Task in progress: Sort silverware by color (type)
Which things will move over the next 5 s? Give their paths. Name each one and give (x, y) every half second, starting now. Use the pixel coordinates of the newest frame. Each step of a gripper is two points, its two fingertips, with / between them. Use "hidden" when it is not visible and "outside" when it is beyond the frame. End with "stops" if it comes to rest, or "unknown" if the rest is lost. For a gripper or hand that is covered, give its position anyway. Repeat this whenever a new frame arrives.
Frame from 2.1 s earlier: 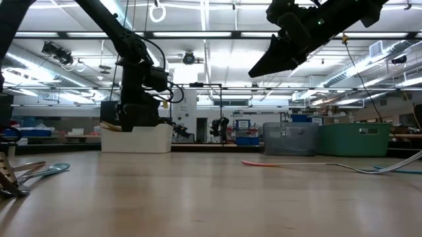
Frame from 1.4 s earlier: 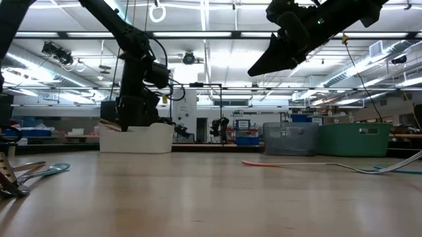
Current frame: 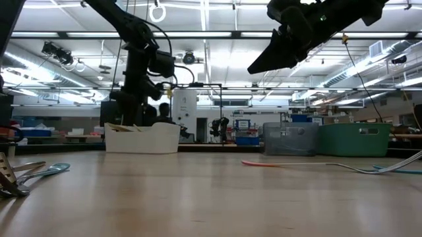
silver fork with bluish handle: (33, 177) (33, 177) (33, 177) (33, 177) (33, 177) (33, 177) (33, 177) (33, 177) (42, 177) (67, 176) (112, 168)
robot's left gripper: (130, 121)/(127, 122) (136, 112)/(133, 114) (134, 110)/(130, 108) (141, 102)/(132, 100) (126, 85)/(109, 82) (93, 105)/(67, 103) (76, 145)/(46, 146) (64, 160)/(32, 163) (57, 174)/(33, 177) (71, 174)/(67, 174) (98, 162)/(98, 162)
robot's right gripper: (249, 71)/(249, 72) (254, 78)/(254, 79) (261, 88)/(262, 88) (262, 89)/(263, 89) (259, 85)/(259, 85) (257, 84)/(258, 84) (255, 80)/(255, 81) stops

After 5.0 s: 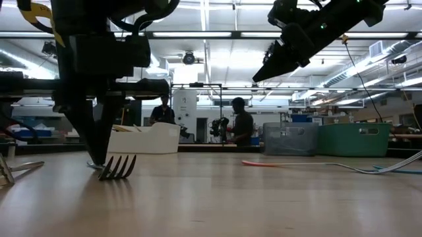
silver fork with bluish handle: (112, 168) (112, 168) (109, 168) (104, 168) (137, 154) (169, 120) (200, 102) (230, 79) (246, 42) (250, 22) (251, 14)
robot's left gripper: (98, 162)/(98, 162) (109, 158)/(100, 160) (117, 161)/(98, 164) (93, 177)/(91, 177) (132, 148)/(131, 148) (168, 120)/(167, 120) (206, 106)/(205, 106) (236, 76)/(236, 76) (251, 32)/(251, 32) (252, 13)/(252, 13) outside
robot's right gripper: (254, 80)/(255, 80) (254, 80)/(255, 80) (254, 80)/(255, 80) (254, 80)/(255, 80) (254, 80)/(255, 80) (263, 76)/(264, 76) (271, 67)/(271, 67) (281, 66)/(282, 66) (266, 45)/(268, 46) (248, 37)/(255, 37) (243, 23)/(249, 24)

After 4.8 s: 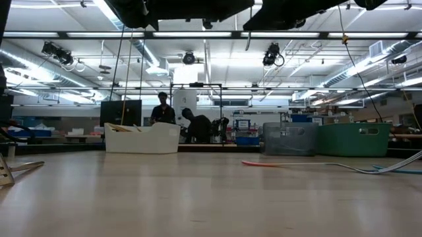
silver fork with bluish handle: (251, 14) (252, 14) (253, 15) (254, 21) (253, 36) (255, 64) (268, 93) (276, 105) (281, 113) (285, 107) (288, 108)
robot's left gripper: (252, 3)/(253, 3) outside (253, 10)/(255, 8) (243, 44)/(245, 41) (229, 74)/(229, 73) (212, 92)/(211, 91) (213, 92)/(212, 91) (218, 87)/(217, 86) stops
robot's right gripper: (245, 28)/(251, 29) (245, 25)/(250, 25) (248, 27)/(248, 27) (252, 34)/(253, 34) (254, 56)/(254, 56) (258, 80)/(258, 80) (271, 105)/(272, 105) (282, 113)/(283, 113) (290, 122)/(291, 122) (298, 114)/(298, 114) (300, 114)/(300, 114)

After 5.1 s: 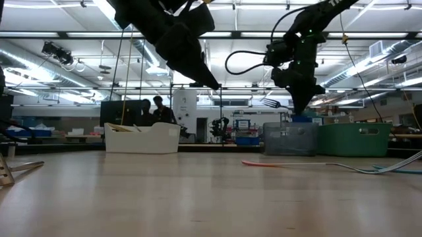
silver fork with bluish handle: (289, 108) (289, 125) (288, 133) (288, 134) (289, 147) stops
robot's left gripper: (217, 88)/(216, 87) (217, 88)/(216, 87) (215, 90)/(214, 89) (214, 90)/(214, 90) (214, 90)/(214, 90) (214, 91)/(213, 90) (198, 104)/(196, 103) (157, 122)/(152, 122) (131, 125)/(123, 124) (91, 125)/(77, 124) (68, 119)/(47, 118)
robot's right gripper: (297, 114)/(298, 114) (298, 131)/(298, 131) (292, 136)/(292, 136) (295, 137)/(295, 137) (293, 134)/(296, 134) (272, 115)/(274, 116) (264, 107)/(265, 108) (268, 109)/(269, 109) (279, 118)/(279, 118) (290, 121)/(289, 120) (310, 120)/(308, 118)

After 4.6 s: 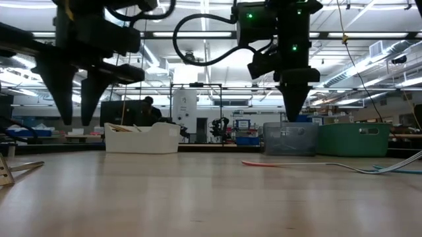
gold fork: (15, 169) (15, 169) (15, 169) (15, 169) (15, 169) (15, 169) (15, 169) (24, 170) (33, 170) (64, 153) (96, 127)
robot's left gripper: (85, 124)/(69, 123) (62, 117)/(39, 116) (41, 117)/(23, 115) (24, 139)/(8, 141) (35, 131)/(4, 132) (45, 157)/(5, 162) (38, 169)/(0, 173) (40, 169)/(8, 173) (22, 172)/(18, 172) (52, 147)/(49, 148) (82, 128)/(80, 128)
robot's right gripper: (292, 121)/(291, 120) (313, 123)/(311, 121) (314, 121)/(312, 118) (312, 118)/(310, 115) (312, 118)/(310, 115) (307, 119)/(305, 116) (306, 119)/(304, 116) (306, 119)/(303, 116) stops

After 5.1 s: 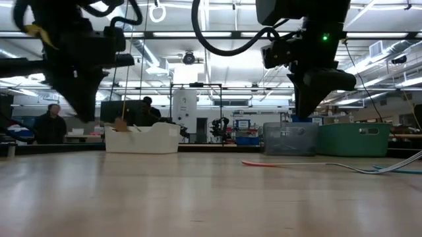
gold fork: (102, 121) (121, 112) (135, 106) (138, 107) (141, 108) (139, 113) (138, 119) (138, 128) (137, 133) stops
robot's left gripper: (89, 121)/(87, 121) (119, 100)/(118, 101) (123, 103)/(123, 103) (124, 105)/(123, 105) (131, 103)/(131, 104) (131, 103)/(130, 103) (133, 114)/(133, 115) (139, 120)/(135, 122) (145, 117)/(139, 122) (162, 97)/(159, 102) (181, 97)/(179, 102)
robot's right gripper: (302, 119)/(300, 117) (296, 119)/(295, 117) (294, 119)/(293, 116) (289, 118)/(287, 116) (285, 118)/(284, 115) (288, 133)/(286, 130) (278, 135)/(277, 132) (279, 135)/(278, 132) (281, 135)/(280, 132) (287, 136)/(285, 133) (301, 138)/(299, 135)

